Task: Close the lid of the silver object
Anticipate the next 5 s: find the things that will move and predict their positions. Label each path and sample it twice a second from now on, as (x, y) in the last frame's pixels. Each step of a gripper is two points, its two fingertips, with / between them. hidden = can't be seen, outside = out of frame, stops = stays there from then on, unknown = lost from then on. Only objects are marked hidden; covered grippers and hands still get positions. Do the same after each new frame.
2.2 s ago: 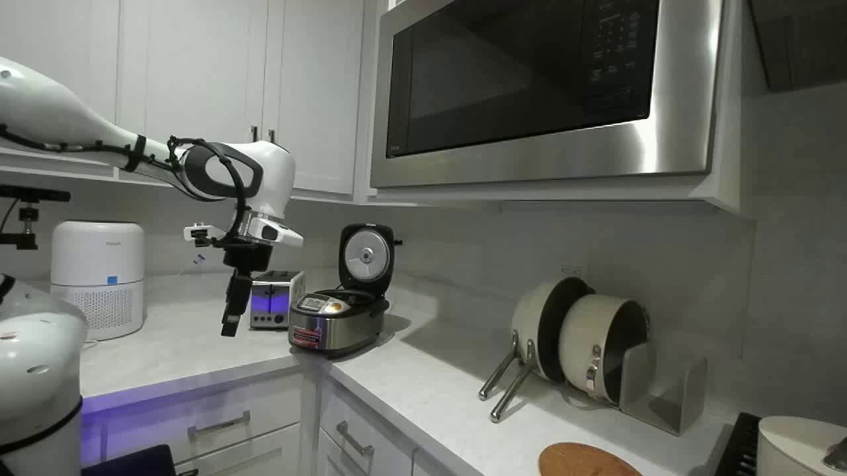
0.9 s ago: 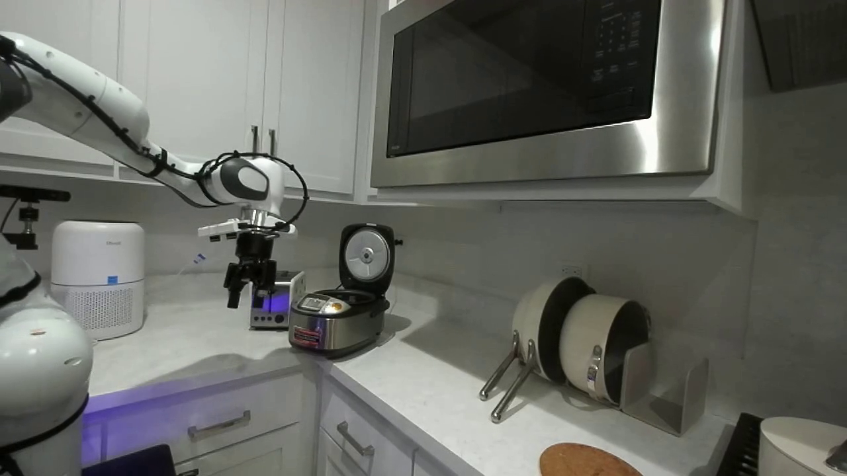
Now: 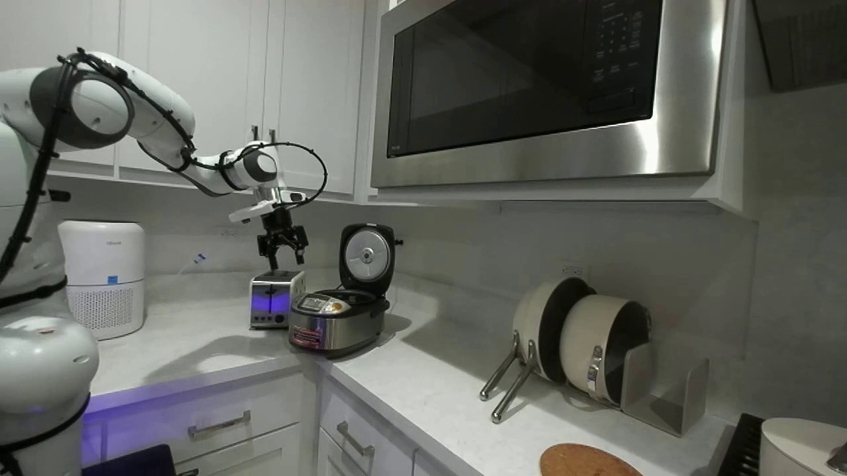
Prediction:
gripper: (300, 265)/(276, 270) (319, 237)/(297, 244) (327, 216)/(317, 221) (334, 205)/(334, 205) (357, 204)/(357, 204) (363, 200)/(362, 200) (371, 211)/(371, 211) (377, 225)/(377, 225) stops

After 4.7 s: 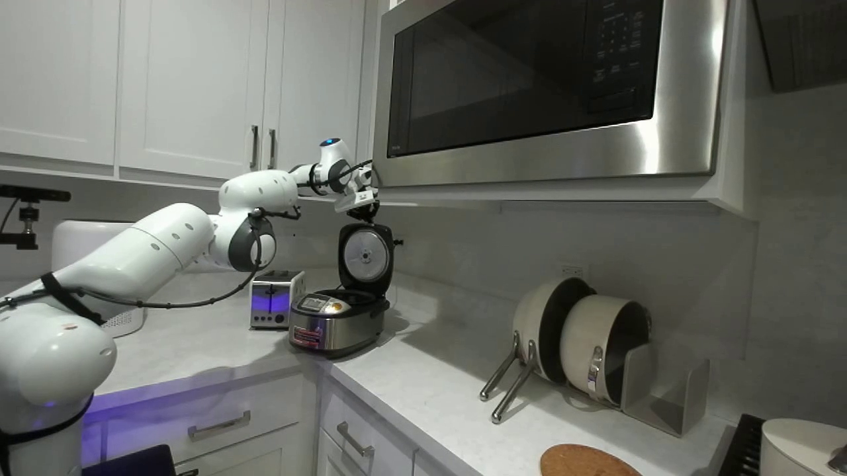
rice cooker lid: (365, 258) (365, 258) (363, 258) (359, 260) (353, 264) (348, 273) (343, 282) (343, 284) stops
gripper: (372, 225)/(371, 225) (370, 225)/(370, 225) (368, 228)/(367, 228) (361, 233)/(361, 233) (351, 241)/(350, 241) (337, 261)/(337, 261) (334, 268)/(334, 268) (333, 271)/(333, 271) (330, 276)/(329, 276) (326, 281)/(326, 281) (325, 283)/(324, 283)

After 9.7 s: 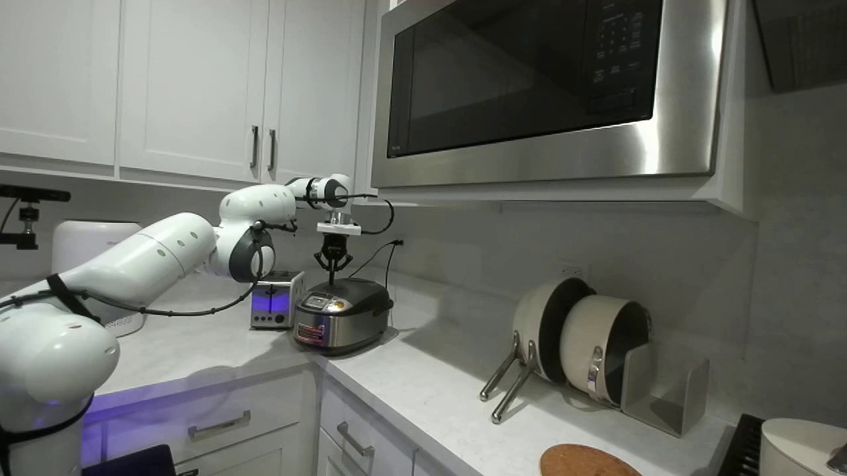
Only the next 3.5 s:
gripper: (332, 283)/(331, 283) (332, 283)/(331, 283) (335, 283)/(332, 283) (349, 291)/(331, 291) (355, 289)/(330, 290) (358, 282)/(332, 283) (358, 272)/(332, 274) (354, 265)/(328, 267)

